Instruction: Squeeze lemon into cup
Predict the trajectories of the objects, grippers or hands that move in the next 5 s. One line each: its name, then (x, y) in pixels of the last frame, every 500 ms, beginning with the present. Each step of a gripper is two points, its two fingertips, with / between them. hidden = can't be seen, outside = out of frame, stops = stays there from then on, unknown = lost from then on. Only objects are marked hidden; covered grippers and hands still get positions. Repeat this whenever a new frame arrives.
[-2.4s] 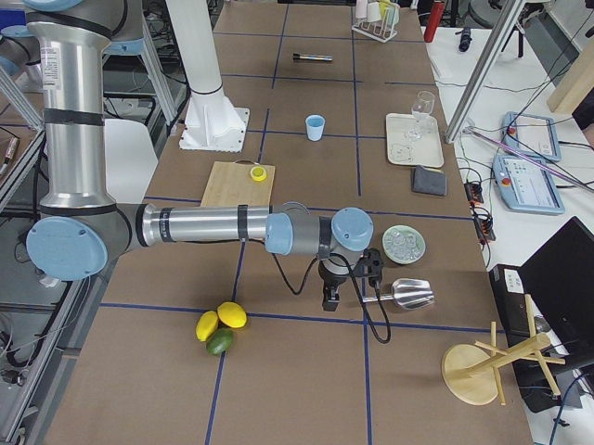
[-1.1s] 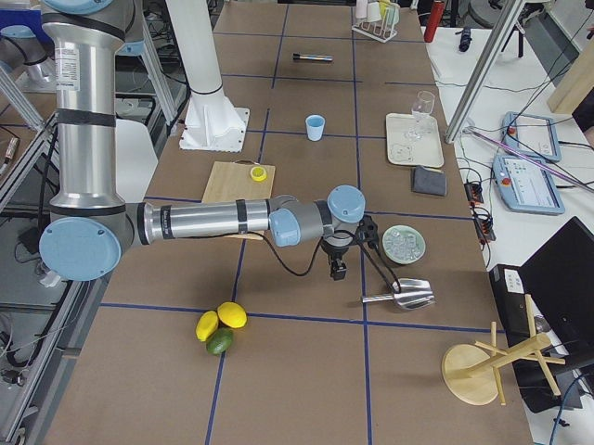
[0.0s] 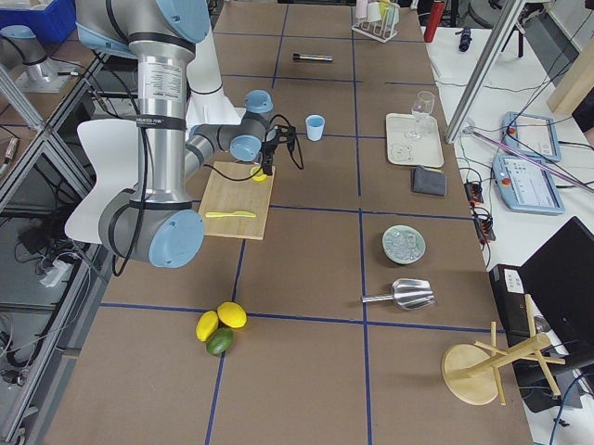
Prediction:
yellow lemon slice: (258, 172) (258, 172) (258, 172) (258, 172) (258, 172) (260, 171) (262, 169) (265, 167) (271, 158) (282, 142) (302, 121)
robot's right gripper: (273, 155)/(271, 175) (258, 160)/(254, 178) (256, 162)/(252, 179) (257, 164)/(252, 181) (260, 167)/(256, 182) (262, 169)/(259, 180) (263, 166)/(260, 177) (265, 163)/(262, 173) (270, 159)/(267, 169) (282, 140)/(279, 151) (303, 118)/(299, 129)

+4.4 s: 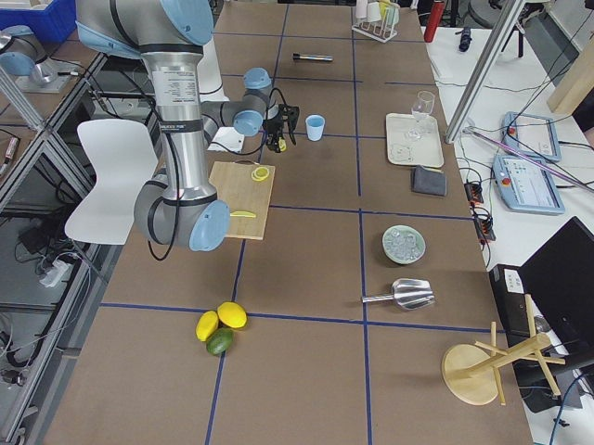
yellow lemon slice: (280, 145) (300, 123) (312, 117) (317, 115) hidden hidden hidden hidden hidden hidden hidden
metal muddler with black tip: (313, 57) (313, 57) (313, 57) (313, 57) (313, 57) (313, 57) (313, 57) (313, 57) (313, 57) (314, 60) (315, 70)
robot's left gripper: outside/(337, 3) outside/(337, 3) outside/(337, 3) outside/(337, 3) outside/(337, 3) (343, 18)/(338, 24) (333, 44)/(331, 50) (328, 53)/(326, 61) (328, 57)/(327, 60) (330, 56)/(329, 59) (330, 70)/(327, 72)
robot's right gripper: (280, 143)/(277, 154) (301, 120)/(297, 131) (316, 110)/(312, 120) (318, 112)/(314, 122) (318, 113)/(313, 126) (318, 119)/(313, 135) (318, 132)/(314, 151) stops

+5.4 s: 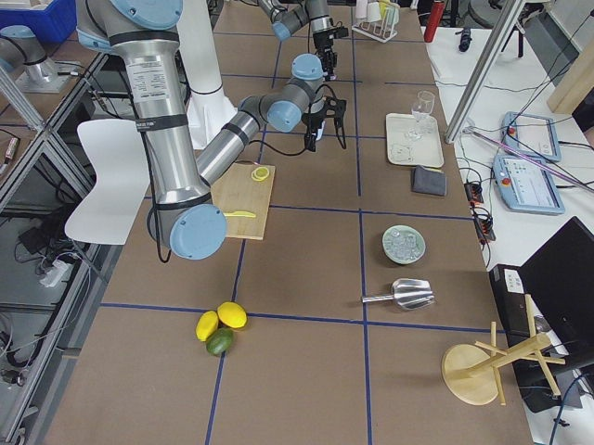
metal muddler with black tip: (316, 78) (324, 80) (325, 90) (325, 97) (324, 104) hidden hidden hidden (326, 56) (331, 54) (337, 52)
robot's left gripper: (334, 78)/(330, 79) (338, 72)/(334, 73) (335, 74)/(332, 76) (335, 76)/(333, 78) (336, 84)/(333, 87) (334, 91)/(332, 94) (333, 92)/(331, 95) (332, 87)/(330, 89) (335, 40)/(332, 42) (344, 36)/(341, 39) (360, 41)/(358, 44)
robot's right gripper: (318, 128)/(312, 149) (320, 128)/(313, 150) (321, 129)/(314, 151) (321, 129)/(314, 151) (321, 130)/(314, 152) (321, 132)/(315, 153) (322, 133)/(315, 154) (322, 134)/(315, 155) (327, 154)/(322, 176) (333, 178)/(330, 203) (334, 185)/(332, 210)

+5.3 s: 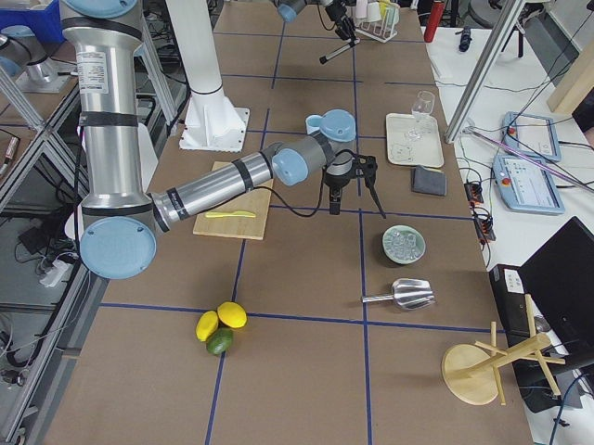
metal muddler with black tip: (340, 51) (327, 46) (318, 44) (315, 48) (313, 51) (313, 53) (314, 54) stops
robot's left gripper: (355, 43)/(353, 46) (337, 41)/(336, 45) (329, 47)/(329, 50) (328, 52)/(327, 55) (328, 54)/(327, 57) (328, 55)/(328, 59) (329, 56)/(328, 59) (330, 54)/(329, 60) (332, 49)/(330, 57) (339, 15)/(335, 21) outside
robot's right gripper: (336, 189)/(335, 213) (338, 195)/(338, 219) (337, 196)/(337, 221) (338, 194)/(337, 219) (337, 194)/(337, 218) (337, 193)/(337, 218) (337, 192)/(337, 217) (337, 192)/(337, 217) (338, 190)/(338, 215) (338, 193)/(338, 219) (335, 217)/(339, 245)

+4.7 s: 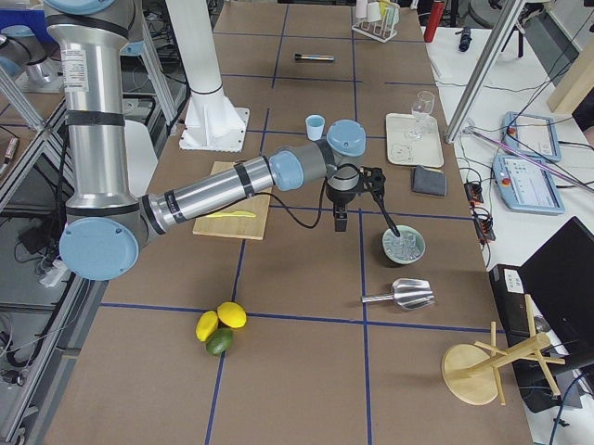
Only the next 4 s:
robot's left gripper: outside/(335, 4) outside outside outside outside outside outside stops
robot's right gripper: (337, 203)/(339, 229) (335, 230)/(340, 258) (333, 241)/(339, 270) (334, 239)/(340, 268) (334, 240)/(341, 269) (332, 242)/(339, 271) (326, 254)/(332, 284) (322, 268)/(328, 299) (324, 267)/(329, 299)

